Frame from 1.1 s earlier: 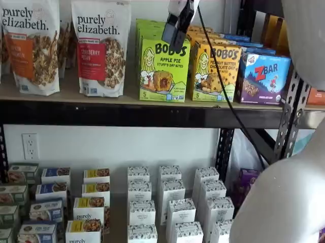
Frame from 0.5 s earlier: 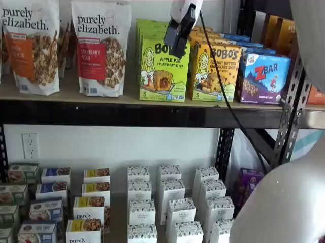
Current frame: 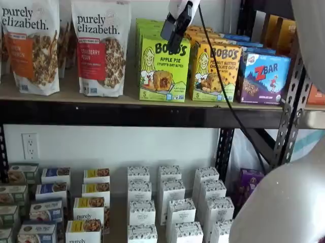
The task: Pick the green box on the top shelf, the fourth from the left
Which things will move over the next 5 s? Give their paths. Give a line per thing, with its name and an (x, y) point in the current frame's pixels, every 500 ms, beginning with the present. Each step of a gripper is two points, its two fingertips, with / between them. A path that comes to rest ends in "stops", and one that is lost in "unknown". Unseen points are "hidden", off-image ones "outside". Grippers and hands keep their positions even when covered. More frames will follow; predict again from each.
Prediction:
robot gripper: (174, 53)/(170, 49) (170, 45)/(167, 42) (170, 44)/(167, 41) (175, 48)/(172, 45) (180, 55)/(177, 52) (181, 60)/(177, 55) (179, 62)/(176, 56) stops

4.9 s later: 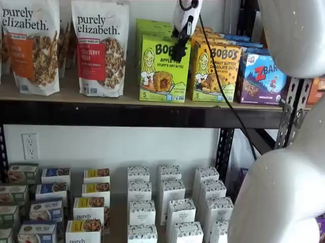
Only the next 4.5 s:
green Bobo's apple pie box: (165, 69) (164, 69) (164, 69) (166, 68) (167, 68) (170, 68) (176, 70) (181, 71) (185, 78) (192, 87)
robot gripper: (177, 62)/(174, 57) (177, 62)/(174, 57) (177, 62)/(174, 57) (177, 59)/(174, 55) (178, 57)/(174, 53) (179, 55)/(176, 51) (185, 55)/(181, 51) (190, 55)/(186, 52) (195, 61)/(191, 57) (202, 70)/(198, 66)

